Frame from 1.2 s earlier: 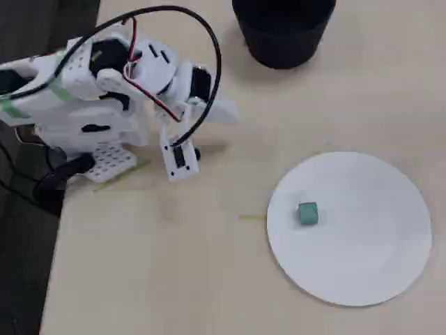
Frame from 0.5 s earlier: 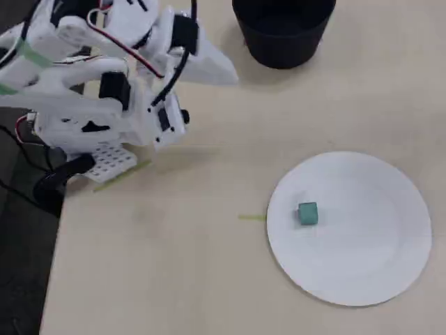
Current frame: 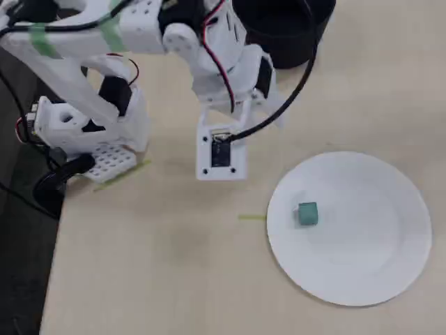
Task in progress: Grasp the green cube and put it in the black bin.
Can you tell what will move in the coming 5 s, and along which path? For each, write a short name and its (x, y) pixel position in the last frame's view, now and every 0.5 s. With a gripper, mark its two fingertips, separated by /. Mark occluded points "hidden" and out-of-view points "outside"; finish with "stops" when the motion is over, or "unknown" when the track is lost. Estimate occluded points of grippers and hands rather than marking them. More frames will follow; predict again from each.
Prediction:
green cube: (308, 214) (308, 214) (308, 214) (308, 214) (308, 214) (308, 214) (308, 214) hidden hidden hidden (367, 75)
white robot gripper: (282, 127)/(283, 122) (305, 139)/(304, 134) (317, 171)/(312, 154) (306, 208)/(301, 178) (303, 227)/(299, 190) (316, 230)/(307, 191) (314, 234)/(305, 197) (312, 232)/(305, 203) (318, 224)/(312, 203) (328, 216)/(323, 200) (376, 86)/(385, 73)

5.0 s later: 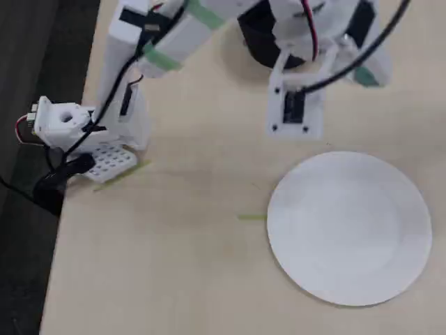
green cube: (367, 75) hidden hidden hidden (287, 31) stops
white robot gripper: (376, 86)/(385, 73) outside outside outside (296, 8)/(300, 4) (251, 62)/(250, 58) (223, 105)/(223, 100) (220, 114)/(220, 109) stops

